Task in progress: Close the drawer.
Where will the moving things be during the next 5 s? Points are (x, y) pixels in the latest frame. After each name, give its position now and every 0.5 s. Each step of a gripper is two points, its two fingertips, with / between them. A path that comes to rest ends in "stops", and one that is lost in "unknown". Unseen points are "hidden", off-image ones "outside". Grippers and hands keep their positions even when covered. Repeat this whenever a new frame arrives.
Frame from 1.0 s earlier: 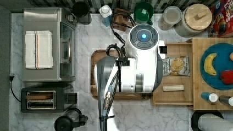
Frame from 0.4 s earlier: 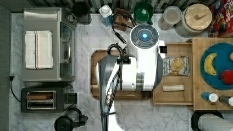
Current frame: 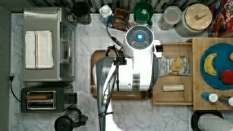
wooden drawer with black handle: (172, 73) (172, 73) (172, 73) (172, 73) (172, 73) (172, 73) (172, 73) (174, 73) (178, 73) (192, 73) (208, 73)
bag of chips: (174, 66) (174, 66) (174, 66) (174, 66) (174, 66) (174, 66) (174, 66) (176, 66) (179, 66) (193, 66) hidden
pale wrapped snack stick: (173, 88) (173, 88) (173, 88) (173, 88) (173, 88) (173, 88) (173, 88) (175, 88) (179, 88) (193, 88) hidden
gripper: (139, 65)/(129, 58) (134, 66)/(117, 64) (130, 68)/(123, 68) (128, 64)/(125, 64) (128, 66)/(125, 66) (130, 78)/(128, 78) (135, 80)/(132, 80) (143, 77)/(140, 78) (148, 77)/(145, 77) (158, 74)/(155, 75) (173, 71)/(170, 71)

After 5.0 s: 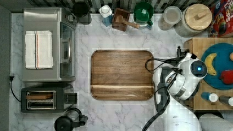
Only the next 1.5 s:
gripper: (173, 71)/(170, 71) (177, 69)/(175, 70) (179, 69)/(176, 70) (179, 66)/(176, 67)

